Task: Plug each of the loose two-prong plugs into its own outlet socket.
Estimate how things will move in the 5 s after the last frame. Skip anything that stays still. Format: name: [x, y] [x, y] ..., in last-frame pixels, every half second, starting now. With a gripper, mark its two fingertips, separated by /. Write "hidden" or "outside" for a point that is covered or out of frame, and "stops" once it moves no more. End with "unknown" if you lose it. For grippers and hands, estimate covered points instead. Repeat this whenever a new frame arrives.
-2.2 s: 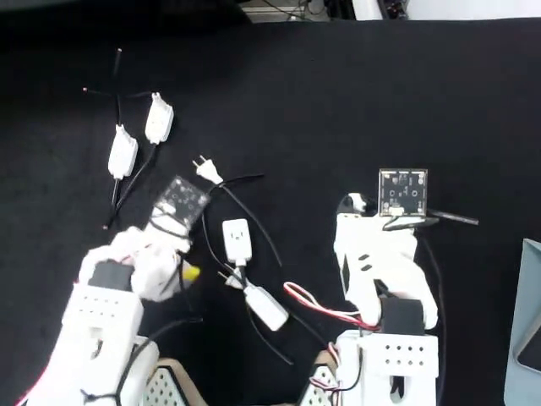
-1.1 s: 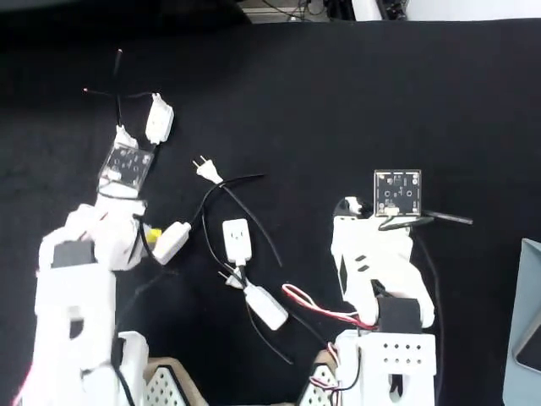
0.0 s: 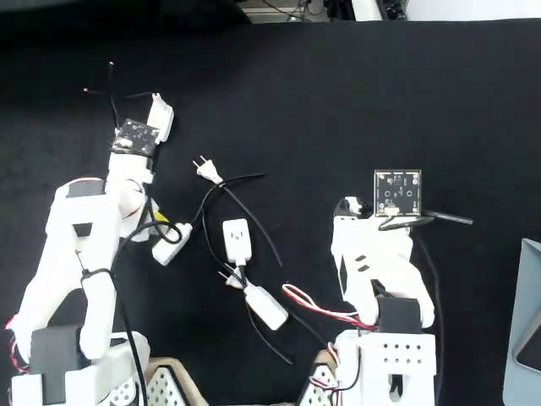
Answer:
white outlet socket with black cord: [172, 244] [184, 258] [185, 258] [185, 258] [185, 258] [185, 258] hidden hidden hidden hidden hidden
white two-prong plug with black cord: [354, 206] [354, 206] [296, 222] [242, 236] [206, 244] [180, 254] [171, 258] [168, 258] hidden hidden hidden
left gripper: [169, 222]/[137, 218] [194, 244]/[162, 237] [153, 245]/[118, 243] [121, 246]/[82, 249] [119, 248]/[80, 254] [119, 251]/[80, 257] stops
right gripper: [344, 201]/[361, 202] [344, 201]/[361, 202] [285, 222]/[301, 219] [232, 241]/[246, 233] [198, 251]/[210, 241] [176, 262]/[186, 251] [171, 265]/[181, 254] [172, 265]/[182, 254] [175, 265]/[184, 254] stops

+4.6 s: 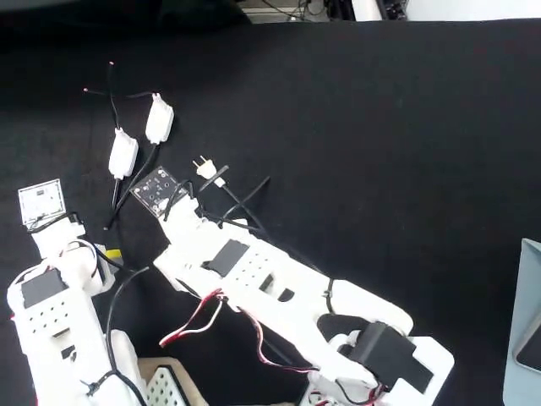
white outlet socket with black cord: hidden hidden hidden hidden [194, 254] [194, 254] [193, 251] [190, 242] [180, 219] [192, 220] [191, 216]
white two-prong plug with black cord: hidden hidden hidden hidden [183, 261] [183, 261] hidden hidden hidden [187, 231] [184, 227]
left gripper: [120, 252]/[81, 258] [120, 252]/[81, 258] [120, 252]/[81, 258] [121, 252]/[81, 258] [123, 252]/[81, 258] [170, 273]/[123, 265] [188, 271]/[150, 261] [190, 258]/[166, 250] [170, 233]/[153, 227] [189, 239]/[157, 228] [195, 238]/[163, 223]
right gripper: [176, 266]/[185, 255] [178, 266]/[187, 255] [179, 266]/[188, 255] [178, 268]/[192, 252] [187, 249]/[205, 234] [245, 223]/[267, 215] [258, 217]/[281, 209] stops

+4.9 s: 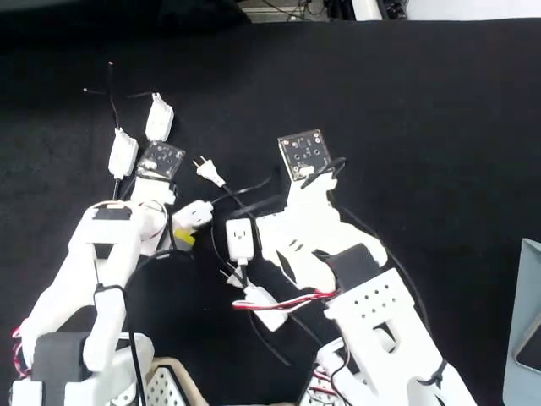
white outlet socket with black cord: [191, 217] [189, 209] [188, 203] hidden hidden hidden [145, 194] stops
white two-prong plug with black cord: [184, 227] hidden hidden hidden hidden hidden [138, 195] stops
white two-prong plug with black cord: [209, 172] [209, 172] [209, 172] [209, 172] [209, 172] [209, 172] [209, 172] [209, 172] [212, 169] [241, 142] [292, 162]
left gripper: [194, 241]/[161, 225] [199, 227]/[172, 215] [197, 213]/[175, 203] [166, 193]/[140, 189] [160, 202]/[124, 200] [161, 219]/[113, 217] [161, 236]/[101, 234] [162, 237]/[101, 237] stops
right gripper: [260, 217]/[282, 210] [260, 217]/[282, 210] [260, 217]/[282, 210] [260, 217]/[282, 210] [249, 212]/[271, 204] [235, 207]/[256, 197] [221, 201]/[242, 190] [220, 196]/[238, 186] [221, 189]/[230, 184] [245, 166]/[254, 162] [291, 185]/[300, 184]

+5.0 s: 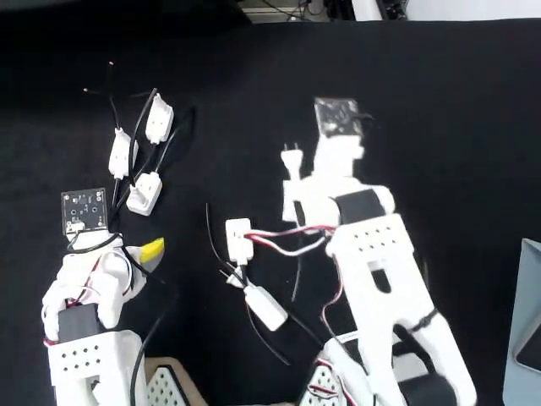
white two-prong plug with black cord: [292, 162] [305, 176] [295, 195] [286, 205] [287, 206] [287, 206] [287, 206] [334, 215] [357, 220] [360, 221] hidden
right gripper: [291, 185]/[300, 184] [296, 188]/[306, 191] [289, 202]/[303, 206] [293, 217]/[305, 211] [305, 225]/[312, 206] [292, 219]/[303, 205] [280, 213]/[294, 205] [329, 217]/[341, 210] [356, 222]/[367, 211] [359, 230]/[365, 212] [357, 231]/[359, 213]

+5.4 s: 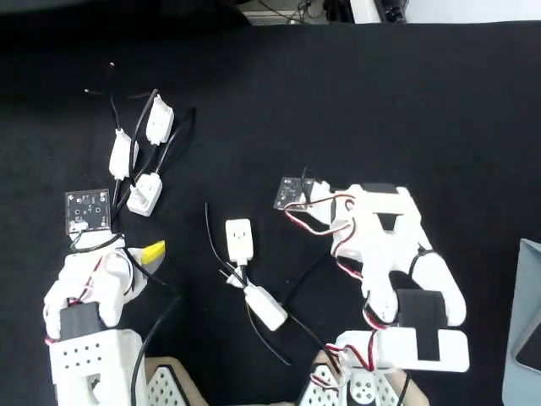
white two-prong plug with black cord: hidden [336, 236] [327, 213] [306, 214] [300, 211] [299, 211] [298, 211] [298, 211] [298, 211] [279, 209] [255, 205]
left gripper: [164, 242]/[104, 241] [164, 242]/[104, 241] [164, 242]/[104, 241] [164, 242]/[104, 241] [164, 242]/[104, 241] [164, 242]/[104, 241] [164, 242]/[104, 241] [164, 242]/[104, 241] [164, 242]/[104, 241] [165, 230]/[102, 234] [167, 214]/[98, 224]
right gripper: [356, 228]/[358, 216] [333, 237]/[338, 227] [321, 214]/[330, 207] [300, 210]/[311, 205] [294, 214]/[305, 206] [293, 216]/[306, 207] [292, 217]/[306, 207] [292, 217]/[306, 207] [293, 216]/[305, 208] [274, 214]/[285, 206] [250, 212]/[261, 203]

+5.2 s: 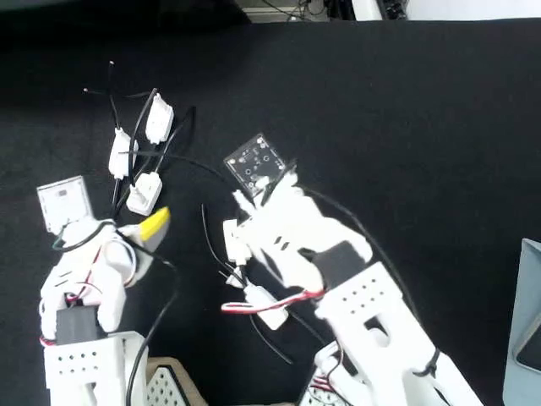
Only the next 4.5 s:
white two-prong plug with black cord: [245, 204] [205, 222] [216, 230] [227, 222] [304, 183] [336, 175] [338, 175] stops
white outlet socket with black cord: [238, 240] hidden hidden hidden [238, 240] [238, 240] [238, 240] [238, 240] [240, 235] [244, 226]
left gripper: [167, 208]/[97, 221] [198, 199]/[134, 210] [208, 212]/[143, 211] [206, 211]/[139, 211] [210, 220]/[145, 216] [247, 254]/[190, 241] [243, 268]/[205, 245] [239, 282]/[221, 250] [241, 284]/[236, 254] [249, 271]/[247, 259]
right gripper: [241, 211]/[252, 202] [200, 230]/[211, 221] [209, 237]/[219, 227] [222, 228]/[232, 219] [298, 187]/[311, 182] [328, 178]/[341, 175] [330, 177]/[344, 174] stops

